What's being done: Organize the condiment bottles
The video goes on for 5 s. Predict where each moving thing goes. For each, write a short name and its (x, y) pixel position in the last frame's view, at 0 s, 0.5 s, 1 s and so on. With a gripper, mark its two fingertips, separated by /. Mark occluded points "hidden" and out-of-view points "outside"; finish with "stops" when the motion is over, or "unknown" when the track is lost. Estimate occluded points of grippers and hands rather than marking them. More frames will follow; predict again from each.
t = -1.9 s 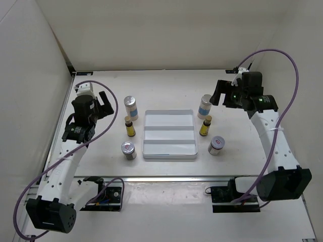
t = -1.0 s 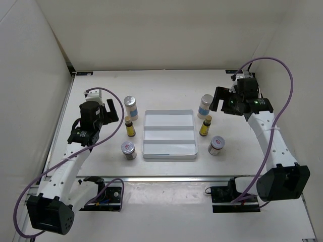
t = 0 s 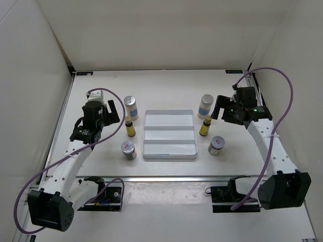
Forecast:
short jar with red-marked lid: (217, 145) (217, 145) (217, 145) (217, 145) (216, 146) (207, 143) (196, 144) (189, 145) stops
robot's left gripper: (100, 116)/(116, 113) (99, 116)/(116, 112) (98, 116)/(115, 112) (98, 116)/(115, 112) (98, 116)/(115, 112) (98, 116)/(115, 112) (98, 116)/(115, 112) (98, 116)/(115, 112) (101, 117)/(118, 114) (112, 125)/(128, 123) (121, 144)/(137, 141)
robot's right gripper: (212, 116)/(229, 120) (206, 120)/(223, 123) (208, 134)/(226, 137) (210, 142)/(223, 145) (210, 143)/(222, 146) (203, 136)/(216, 137) (190, 142)/(203, 141) (183, 142)/(196, 140) (181, 143)/(196, 141) (176, 127)/(194, 124) (176, 127)/(194, 125)

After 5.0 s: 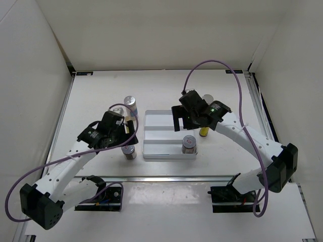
short jar with red-marked lid: (129, 150) (129, 150) (128, 148) (138, 138) (148, 143) (151, 144) stops
small yellow-label bottle: (205, 126) (205, 126) (205, 126) (205, 126) hidden hidden (205, 126) (205, 126) (205, 126) (198, 121) (190, 121)
robot's left gripper: (121, 144)/(137, 141) (120, 151)/(136, 148) (121, 151)/(134, 148) (137, 139)/(151, 140) (145, 142)/(157, 145) (144, 143)/(160, 146) (120, 106)/(139, 107) (98, 124)/(116, 123) (97, 122)/(115, 120) stops
robot's right gripper: (176, 127)/(194, 125) (177, 129)/(195, 126) (179, 130)/(197, 127) (186, 128)/(205, 126) (190, 132)/(209, 129) (191, 133)/(210, 130) (203, 128)/(223, 129) (204, 122)/(222, 124) (204, 123)/(214, 123) (202, 119)/(208, 119) (188, 119)/(194, 118)

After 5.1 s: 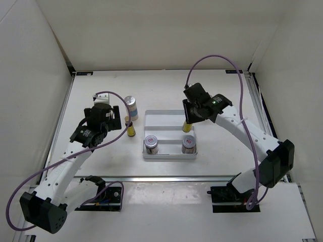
small yellow-label bottle: (188, 123) (188, 128) stops
small yellow-label bottle: (130, 127) (130, 127) (130, 127) (130, 127) (134, 120) (142, 113) (149, 128) stops
robot's left gripper: (97, 122)/(116, 120) (99, 122)/(117, 121) (114, 120)/(131, 122) (123, 123)/(137, 124) (130, 115)/(136, 116) (139, 104)/(145, 105) (147, 119)/(153, 120) (147, 122)/(156, 124) (144, 108)/(160, 112) (103, 91)/(121, 89) (95, 113)/(111, 109)
robot's right gripper: (188, 120)/(193, 119) (186, 128)/(192, 126) (181, 122)/(199, 119) (184, 117)/(203, 114) (188, 118)/(207, 115) (190, 118)/(209, 115) (193, 119)/(212, 116) (195, 122)/(214, 119) (195, 122)/(215, 119) (200, 115)/(219, 115) (200, 99)/(218, 100)

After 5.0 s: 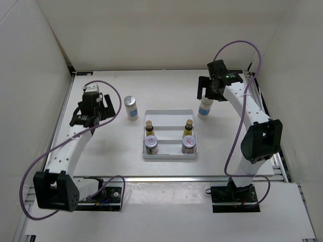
tall blue-label shaker: (205, 106) (205, 106) (204, 107) (199, 99) (188, 113) stops
tall blue-label shaker: (131, 108) (131, 108) (131, 108) (131, 108) (131, 108) (131, 108) (131, 108) (131, 108) (134, 105) (141, 98) (152, 108)
robot's left gripper: (94, 115)/(111, 111) (94, 115)/(111, 111) (96, 115)/(113, 111) (97, 115)/(114, 112) (98, 115)/(115, 112) (101, 116)/(118, 114) (114, 97)/(130, 96) (125, 101)/(140, 101) (128, 104)/(139, 104) (133, 93)/(144, 94) (148, 104)/(158, 107)
robot's right gripper: (201, 99)/(219, 100) (198, 102)/(214, 103) (199, 104)/(210, 104) (193, 93)/(204, 93) (182, 110)/(192, 109) (178, 108)/(193, 106) (180, 96)/(198, 93) (183, 107)/(200, 104) (185, 109)/(202, 106) (192, 110)/(209, 107) (201, 109)/(219, 108)

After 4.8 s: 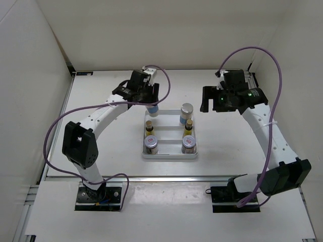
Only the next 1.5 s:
tall blue-label shaker: (151, 105) (152, 112) stops
robot's left gripper: (147, 99)/(157, 101) (147, 108)/(159, 111) (141, 85)/(157, 89) (98, 110)/(118, 112)
robot's right gripper: (201, 109)/(219, 109) (201, 109)/(219, 108) (208, 109)/(227, 110) (213, 112)/(233, 114)

